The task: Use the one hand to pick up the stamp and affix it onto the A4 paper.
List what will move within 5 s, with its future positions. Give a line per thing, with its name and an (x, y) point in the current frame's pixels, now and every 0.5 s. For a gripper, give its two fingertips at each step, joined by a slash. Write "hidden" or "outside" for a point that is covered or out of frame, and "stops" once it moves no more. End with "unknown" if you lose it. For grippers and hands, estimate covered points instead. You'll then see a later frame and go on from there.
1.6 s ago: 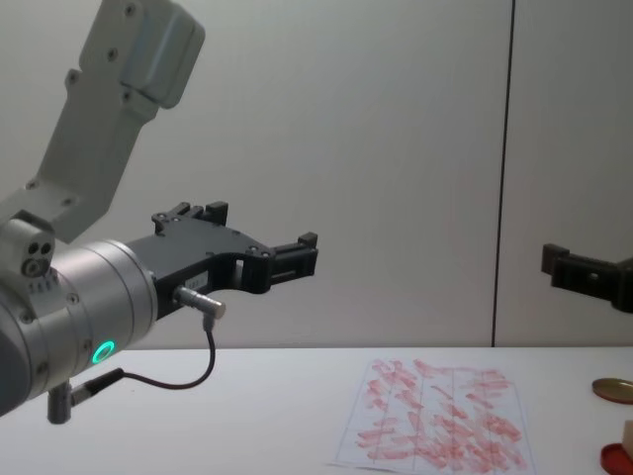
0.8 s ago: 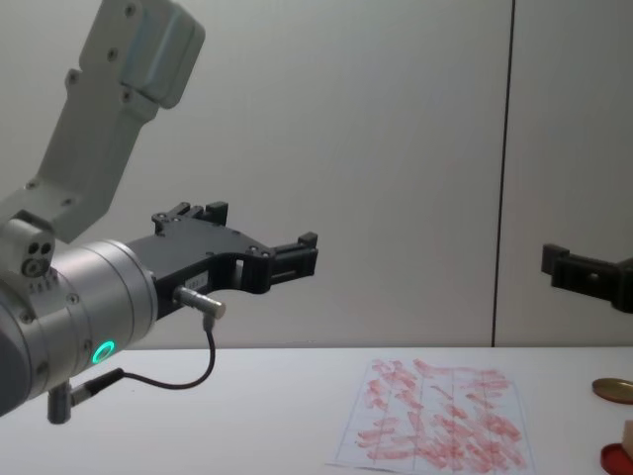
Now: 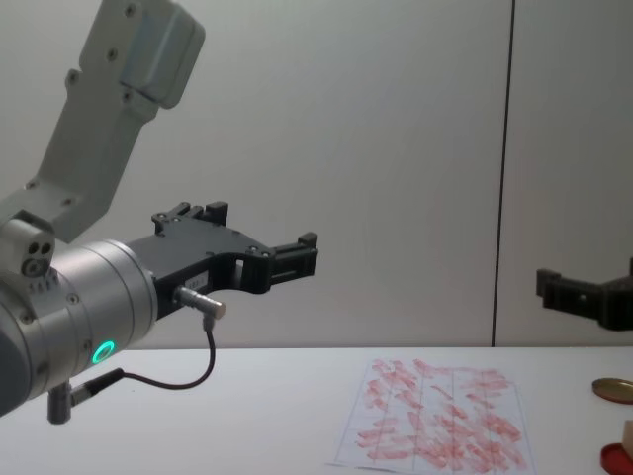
wooden stamp: (630, 439) (630, 439) (630, 439) (630, 439) (630, 439) (630, 439) (630, 440) (631, 442) (631, 442) (622, 381) (564, 362)
robot's right gripper: (538, 283)/(628, 269) (552, 326)/outside (596, 355)/outside (621, 381)/outside (610, 412)/outside (608, 439)/outside (627, 449)/outside outside (631, 459)/outside (612, 390)/(630, 390) (553, 329)/(571, 328)

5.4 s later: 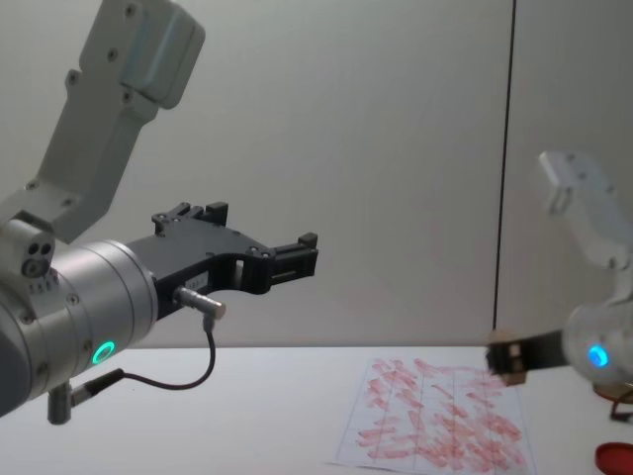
wooden stamp: (507, 358) (456, 396) (416, 419) (409, 436) (411, 442) (415, 444) (413, 419) (399, 356) (415, 323) (469, 326) (554, 364)
robot's right gripper: (493, 359)/(511, 357) (441, 401)/(457, 399) (401, 422)/(417, 418) (397, 442)/(413, 438) (400, 450)/(416, 446) (405, 454)/(420, 451) (409, 447)/(424, 444) (388, 364)/(403, 362) (390, 314)/(405, 313) (451, 320)/(467, 319) (544, 366)/(561, 366)

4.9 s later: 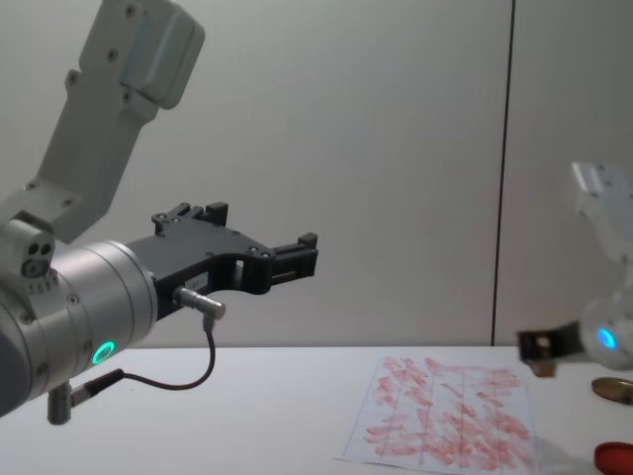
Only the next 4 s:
wooden stamp: (540, 353) (608, 404) (628, 434) (629, 439) stops
robot's right gripper: (522, 352)/(539, 351) (598, 405)/(616, 406) (627, 438)/outside (602, 438)/outside (588, 388)/outside (603, 324)/outside (616, 290)/outside (595, 268)/outside (552, 259)/outside

